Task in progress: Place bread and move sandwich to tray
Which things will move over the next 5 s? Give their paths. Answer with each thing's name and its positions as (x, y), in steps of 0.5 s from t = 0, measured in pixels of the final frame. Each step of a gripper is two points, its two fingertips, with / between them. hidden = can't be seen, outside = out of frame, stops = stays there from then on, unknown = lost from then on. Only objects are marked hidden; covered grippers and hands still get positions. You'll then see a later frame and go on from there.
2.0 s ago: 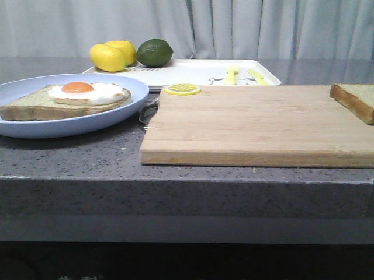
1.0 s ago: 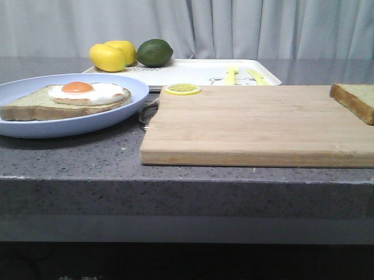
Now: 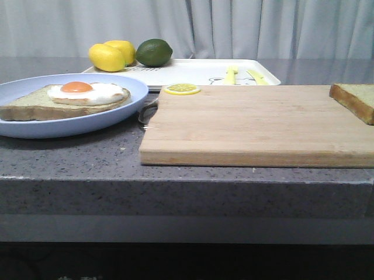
plain bread slice: (360, 101) (360, 101) (360, 101) (360, 101) (360, 101) (349, 81) (330, 47) (190, 5) (75, 45) (64, 76) (64, 77)
robot's right gripper: outside outside outside outside outside outside outside outside (100, 22)/(104, 29) (104, 49)/(114, 66) (125, 59)/(135, 76)

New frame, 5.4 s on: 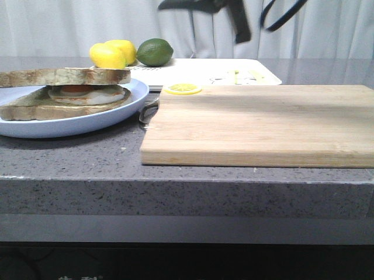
plain bread slice: (63, 77) (63, 77) (63, 77) (63, 77) (63, 77) (63, 77) (56, 76) (57, 59) (110, 37) (157, 31) (171, 46)
blue plate: (64, 106) (64, 106) (64, 106) (64, 106) (64, 106) (64, 106) (57, 106) (57, 90) (105, 63) (151, 53) (167, 65)
bread slice with fried egg: (67, 103) (67, 103) (67, 103) (67, 103) (67, 103) (66, 103) (58, 103) (56, 84) (107, 59) (155, 50) (169, 62)
robot's left gripper: outside outside outside outside outside outside outside outside (35, 15)/(37, 14) (108, 45)/(110, 44) (124, 67)/(125, 66)
robot's right gripper: outside/(158, 11) (305, 14)/(305, 14) outside outside outside outside stops

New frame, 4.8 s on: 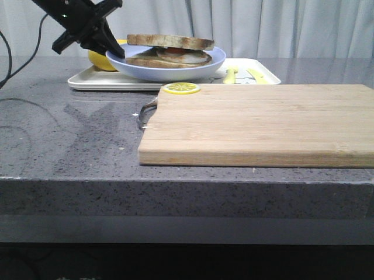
plain bread slice: (170, 41) (173, 52) stops
blue plate: (166, 62) (168, 69) stops
robot's left gripper: (121, 57)/(122, 56) (126, 69)/(130, 66) (117, 48)/(130, 37) (113, 5)/(113, 5) outside outside outside outside outside outside outside

